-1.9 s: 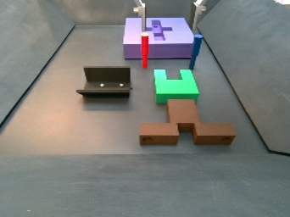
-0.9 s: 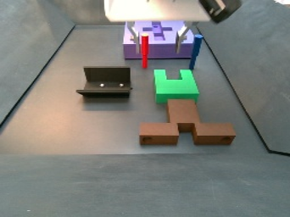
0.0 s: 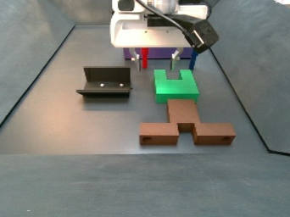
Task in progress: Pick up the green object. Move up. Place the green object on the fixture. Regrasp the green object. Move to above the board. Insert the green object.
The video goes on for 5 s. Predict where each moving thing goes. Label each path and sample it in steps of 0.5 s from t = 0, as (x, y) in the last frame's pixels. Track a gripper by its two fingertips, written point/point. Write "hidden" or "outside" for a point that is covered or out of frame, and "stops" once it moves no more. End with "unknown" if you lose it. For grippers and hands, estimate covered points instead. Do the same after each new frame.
green U-shaped block: (176, 86) (176, 86) (176, 86) (176, 86) (176, 86) (176, 86) (176, 85) (176, 86) (176, 81) (175, 72) (171, 65)
gripper: (138, 69)/(169, 69) (140, 72)/(170, 72) (141, 74)/(171, 73) (143, 76)/(172, 76) (144, 77)/(173, 77) (144, 78)/(173, 77) (152, 79)/(165, 78) (152, 80)/(165, 79) (150, 79)/(164, 78) (147, 74)/(161, 74) (145, 58)/(159, 58)

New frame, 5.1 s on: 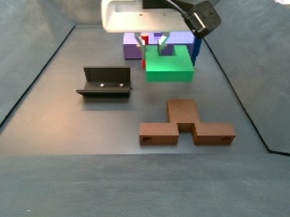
green U-shaped block: (169, 64) (156, 54) (146, 47) (136, 39) (130, 35) (121, 39) (112, 52) (104, 59) (101, 66) (103, 68) (104, 70)
gripper: (142, 57)/(157, 57) (130, 45)/(145, 44) (120, 39)/(134, 37) (108, 26)/(124, 23) (102, 23)/(119, 20) (94, 29)/(110, 27) (86, 40)/(102, 39) (81, 45)/(96, 45) (77, 57)/(91, 58) (83, 58)/(97, 59) (76, 56)/(109, 59)

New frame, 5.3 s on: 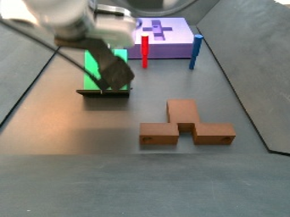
gripper: (74, 44)/(109, 49) (53, 13)/(92, 24) (32, 11)/(70, 24) (22, 6)/(58, 17) (35, 8)/(69, 12) (53, 30)/(84, 30) (59, 39)/(90, 37) (62, 45)/(93, 44) (71, 52)/(103, 50) (68, 58)/(99, 58) (71, 62)/(101, 61)

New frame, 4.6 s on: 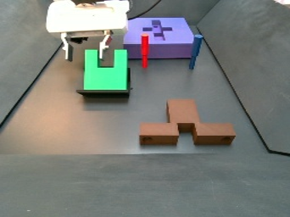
green U-shaped block: (106, 71) (106, 71) (106, 71) (105, 71) (104, 68) (104, 69) (102, 61) (97, 48) hidden hidden hidden
gripper: (69, 60)/(100, 59) (71, 63)/(102, 62) (73, 64)/(103, 63) (80, 66)/(99, 65) (84, 64)/(97, 63) (86, 65)/(100, 64) (83, 65)/(97, 64) (68, 15)/(85, 13) outside outside outside

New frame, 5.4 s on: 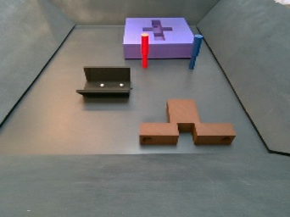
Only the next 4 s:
green U-shaped block: hidden hidden hidden (157, 3) (157, 7) (158, 11) (159, 14) (160, 15) (160, 18)
gripper: outside outside outside outside outside/(149, 0) (139, 5)/(150, 6) (140, 8)/(151, 8) (142, 9)/(153, 9) (142, 12)/(153, 12)

